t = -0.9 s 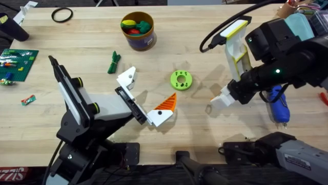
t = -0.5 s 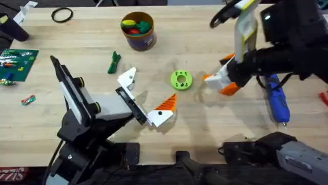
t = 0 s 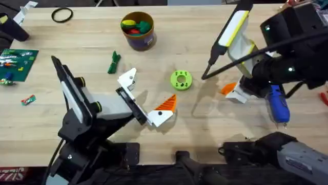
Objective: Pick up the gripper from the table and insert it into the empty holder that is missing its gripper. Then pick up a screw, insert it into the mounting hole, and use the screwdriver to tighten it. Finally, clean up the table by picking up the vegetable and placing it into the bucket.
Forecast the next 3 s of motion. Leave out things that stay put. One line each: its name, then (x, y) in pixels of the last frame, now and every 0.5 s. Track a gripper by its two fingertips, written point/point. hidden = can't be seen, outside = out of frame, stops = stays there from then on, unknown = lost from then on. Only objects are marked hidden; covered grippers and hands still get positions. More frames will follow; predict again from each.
orange gripper finger piece: (230, 89) (230, 89) (230, 89) (230, 89) (230, 89) (230, 89) (225, 64)
robot's right gripper: (229, 91)/(242, 70) (233, 99)/(243, 79) (232, 100)/(241, 80) (231, 100)/(239, 82) (234, 94)/(239, 83) (236, 87)/(236, 87) (233, 65)/(233, 65)

